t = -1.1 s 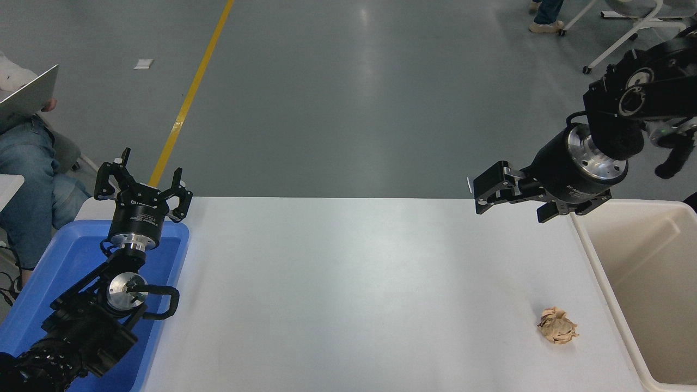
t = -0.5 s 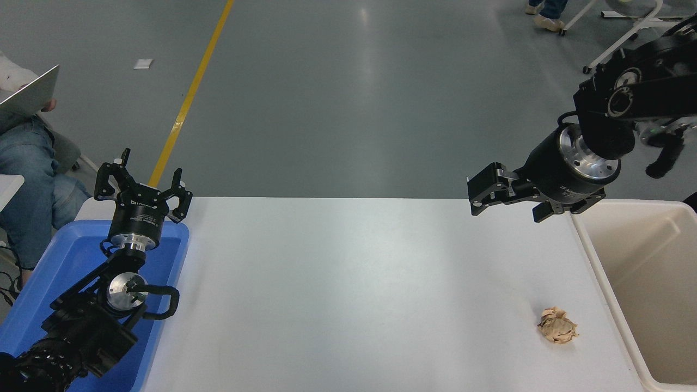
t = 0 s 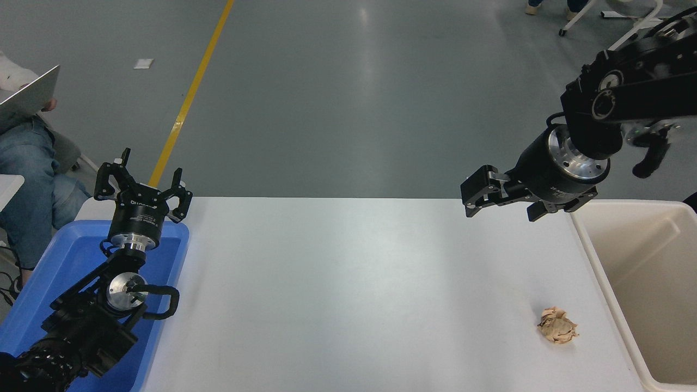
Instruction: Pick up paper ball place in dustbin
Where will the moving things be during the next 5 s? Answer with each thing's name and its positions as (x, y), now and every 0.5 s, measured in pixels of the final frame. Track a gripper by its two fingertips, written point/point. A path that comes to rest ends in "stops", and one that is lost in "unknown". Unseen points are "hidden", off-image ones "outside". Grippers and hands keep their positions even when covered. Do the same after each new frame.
crumpled brown paper ball: (558, 327) (558, 327) (558, 327) (558, 327) (558, 327) (558, 327) (557, 327) (557, 328) (561, 334) (561, 315) (543, 242)
robot's right gripper: (471, 208)/(528, 212) (472, 206)/(529, 211) (473, 201)/(529, 206) (488, 208)/(541, 213) (531, 237)/(581, 243) (543, 277)/(591, 291) (552, 301)/(600, 320) (545, 310)/(591, 332) (566, 329)/(566, 329) (565, 310)/(565, 310) (539, 232)/(539, 232)

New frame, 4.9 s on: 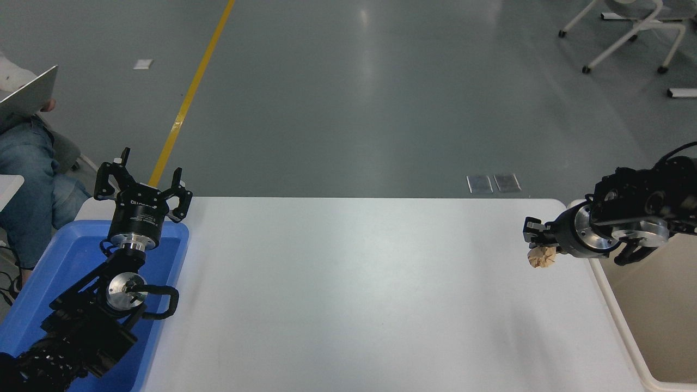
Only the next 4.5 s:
crumpled brown paper ball: (542, 255) (544, 173) (566, 154) (632, 162) (683, 224) (669, 286) hidden hidden hidden hidden
robot's right gripper: (542, 245)/(542, 245) (544, 161)/(544, 161) (568, 142)/(568, 142) (653, 154)/(653, 154) outside outside outside (596, 138)/(629, 169) (496, 160)/(535, 180) (474, 202)/(520, 215)

